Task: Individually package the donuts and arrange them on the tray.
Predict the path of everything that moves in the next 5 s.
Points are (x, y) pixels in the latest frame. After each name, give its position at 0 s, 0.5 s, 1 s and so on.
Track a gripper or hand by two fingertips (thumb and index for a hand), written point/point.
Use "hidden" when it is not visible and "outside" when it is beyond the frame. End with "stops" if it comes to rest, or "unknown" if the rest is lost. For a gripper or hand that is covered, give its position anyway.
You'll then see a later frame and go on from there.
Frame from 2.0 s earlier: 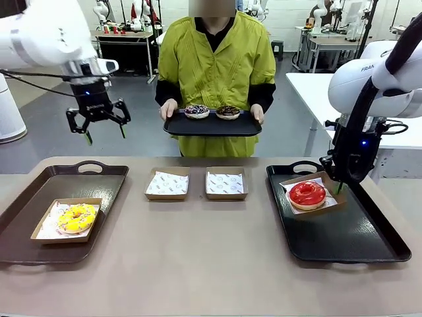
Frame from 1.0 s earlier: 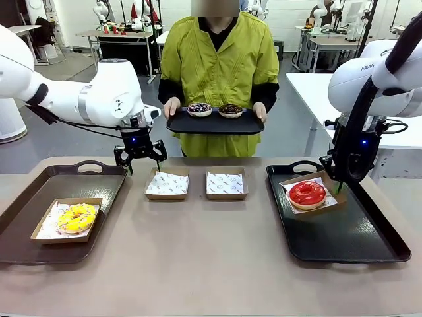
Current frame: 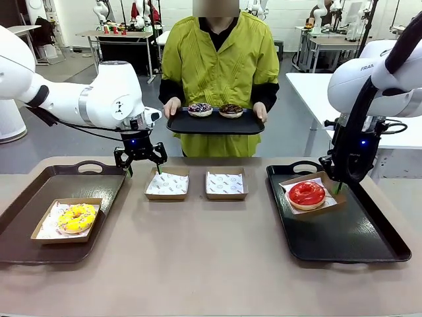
red glazed donut: (307, 195) (301, 209) (310, 218) (312, 221) (315, 227) stops
paper-lined cardboard box: (312, 195) (307, 209) (316, 218) (318, 221) (320, 227) stops
paper-lined cardboard box: (168, 184) (168, 184) (168, 184) (168, 184) (168, 184) (168, 184) (171, 171) (173, 159) (176, 147) (179, 140) (180, 135)
hand on the left: (173, 114)/(169, 120) (171, 114)/(168, 120) (171, 114)/(168, 120) (171, 114)/(168, 120) (171, 114)/(168, 120) (172, 114)/(168, 120) (173, 112)/(168, 116) (175, 109)/(169, 113) (176, 107)/(169, 110) (191, 111)/(196, 110) (194, 108)/(209, 104)
robot's left gripper: (160, 173)/(133, 176) (160, 174)/(133, 176) (163, 175)/(137, 177) (165, 176)/(139, 178) (155, 182)/(148, 182) (155, 181)/(148, 181) (152, 180)/(151, 180) (152, 168)/(151, 168) (157, 140)/(156, 140) (160, 129)/(159, 129) (160, 128)/(160, 128)
robot's right gripper: (336, 192)/(335, 192) (330, 206)/(330, 206) (341, 216)/(341, 216) (342, 220)/(342, 220) (357, 223)/(330, 220) (357, 224)/(328, 219) (361, 222)/(326, 217) (368, 211)/(342, 201) (411, 198)/(406, 173) (417, 204)/(421, 174) (418, 207)/outside

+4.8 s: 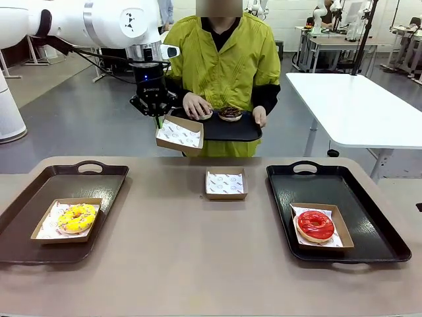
paper-lined cardboard box: (180, 135) (181, 135) (180, 136) (180, 136) (180, 137) (178, 136) (156, 131) (115, 138) (87, 152) (84, 156) (84, 158)
chocolate donut with white sprinkles: (200, 112) (193, 97) (190, 111) (187, 124) (184, 137) (181, 136) (161, 131) (121, 139) (93, 155) (90, 160) (90, 161)
dark chocolate donut: (230, 114) (229, 113) (228, 114) (227, 114) (226, 115) (218, 115) (214, 115) (219, 114) (225, 111) (228, 110) (229, 110)
small black serving tray: (214, 124) (214, 124) (212, 124) (211, 125) (209, 125) (202, 125) (197, 125) (202, 124) (209, 121) (211, 120) (213, 119)
hand on the left: (200, 113)/(212, 110) (186, 101)/(204, 95) (177, 108)/(187, 107) (167, 116)/(171, 118) (158, 123)/(155, 129) (154, 121)/(152, 127) (153, 117)/(150, 123) (158, 116)/(155, 122) (164, 116)/(161, 121) (167, 114)/(164, 119) (169, 112)/(166, 118)
hand on the right: (257, 122)/(262, 127) (256, 122)/(261, 127) (255, 122)/(260, 127) (254, 122)/(259, 127) (253, 122)/(258, 127) (247, 122)/(251, 127) (242, 122)/(247, 127) (247, 120)/(252, 125) (253, 117)/(257, 123) (255, 117)/(259, 122) (257, 116)/(261, 122)
robot's left gripper: (160, 127)/(160, 127) (160, 128)/(160, 128) (160, 128)/(160, 128) (160, 128)/(160, 128) (160, 128)/(160, 128) (160, 128)/(160, 128) (139, 121)/(139, 121) (89, 122)/(88, 122) (67, 143)/(66, 143) (63, 149)/(63, 149) (63, 149)/(63, 149)
robot's right gripper: (418, 207)/outside (419, 208)/outside (418, 208)/outside (418, 208)/outside (418, 208)/outside (418, 207)/(421, 177) (372, 169)/(366, 143) (326, 147)/(310, 126) (292, 159)/(269, 146) (288, 164)/(265, 152) (288, 164)/(265, 152)

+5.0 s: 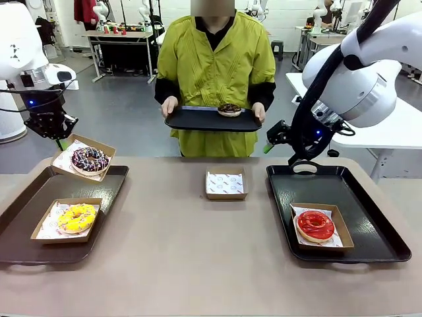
paper-lined cardboard box: (84, 158) (80, 164) (76, 168) (78, 172) (79, 175) (80, 176) (78, 181) stops
paper-lined cardboard box: (226, 183) (226, 183) (226, 183) (226, 183) (226, 183) (226, 183) (226, 183) (229, 183) (228, 168) (225, 149) (223, 134)
chocolate donut with white sprinkles: (90, 161) (86, 166) (82, 170) (84, 174) (85, 177) (86, 179) (84, 182) stops
hand on the left: (169, 112)/(166, 118) (170, 112)/(166, 118) (169, 113)/(166, 118) (169, 112)/(165, 118) (168, 112)/(165, 118) (167, 112)/(164, 118) (167, 112)/(164, 118) (167, 112)/(164, 118) (165, 113)/(161, 119) (162, 114)/(158, 121) (169, 114)/(166, 120)
robot's left gripper: (63, 149)/(63, 149) (60, 155)/(60, 155) (56, 161)/(56, 161) (57, 165)/(57, 165) (60, 169)/(60, 169) (63, 170)/(58, 170) (66, 170)/(55, 171) (71, 168)/(47, 170) (72, 167)/(44, 169) (55, 142)/(28, 155) outside
robot's right gripper: (288, 164)/(265, 152) (276, 167)/(251, 158) (260, 172)/(234, 169) (259, 178)/(233, 176) (258, 180)/(233, 179) (253, 183)/(238, 182) (251, 184)/(241, 184) (246, 185)/(246, 185) (246, 184)/(246, 184) (243, 158)/(242, 158) (244, 130)/(244, 130)

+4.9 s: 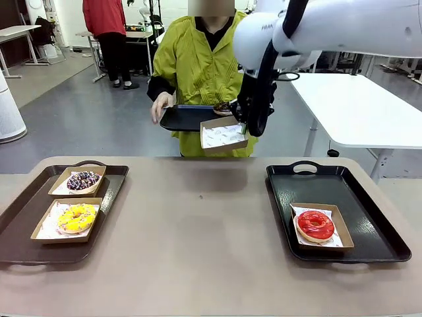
paper-lined cardboard box: (224, 134) (223, 132) (222, 132) (222, 133) (222, 134) (222, 134) (230, 132) (274, 121) (314, 133) (322, 155) (321, 165)
dark chocolate donut: (225, 109) (224, 109) (221, 104) (217, 96) (213, 122) (221, 135) (227, 132) (267, 120) (306, 132) (315, 155) (314, 165)
small black serving tray: (209, 118) (209, 120) (209, 120) (209, 120) (210, 121) (210, 122) (206, 123) (196, 125) (191, 126) (200, 123) (226, 116)
hand on the left: (160, 115)/(155, 123) (206, 109)/(211, 107) (223, 104)/(234, 99) (221, 99)/(233, 95) (210, 125)/(227, 123) (210, 134)/(225, 130) (169, 111)/(171, 108) (155, 121)/(150, 125) (148, 121)/(143, 125) (157, 119)/(154, 125) (186, 115)/(185, 123)
hand on the right: outside outside outside outside outside outside outside (241, 119)/(245, 125) (236, 122)/(240, 128) (242, 117)/(247, 121) (256, 105)/(265, 108)
robot's right gripper: (245, 133)/(244, 133) (242, 128)/(242, 128) (243, 134)/(242, 134) (243, 134)/(242, 134) (243, 134)/(242, 134) (243, 134)/(242, 134) (247, 132)/(247, 132) (295, 110)/(295, 110) (338, 125)/(338, 125) (340, 157)/(340, 157) (338, 165)/(338, 165)

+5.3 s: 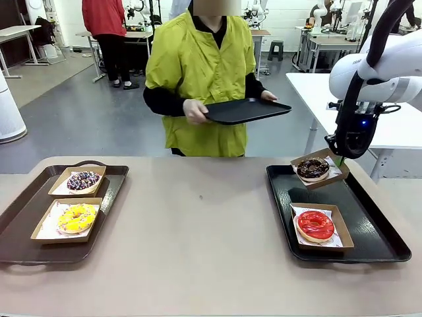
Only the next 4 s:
paper-lined cardboard box: (320, 168) (318, 172) (317, 182) stops
dark chocolate donut: (313, 169) (313, 174) (311, 183) stops
small black serving tray: (243, 111) (270, 102) (278, 95) (300, 99) (333, 106) (351, 112) (354, 116) (356, 120) (357, 123)
hand on the left: (207, 111)/(209, 121) (247, 106)/(249, 114) (282, 102)/(283, 108) (320, 111)/(315, 116) (345, 119)/(345, 124) (367, 122)/(371, 126) (368, 126)/(371, 131) (369, 130)/(372, 137) (370, 133)/(373, 141)
hand on the right: (266, 98)/(277, 100) (279, 89)/(290, 89) (278, 83)/(290, 81) (293, 85)/(303, 83) (320, 92)/(327, 93) (336, 101)/(344, 95) (336, 104)/(343, 99) (335, 107)/(342, 102) (335, 109)/(342, 105)
robot's right gripper: (338, 165)/(338, 165) (337, 170)/(337, 170) (341, 180)/(327, 180) (347, 177)/(323, 176) (348, 175)/(322, 173) (365, 162)/(341, 152) (418, 166)/(412, 140) (421, 192)/outside outside

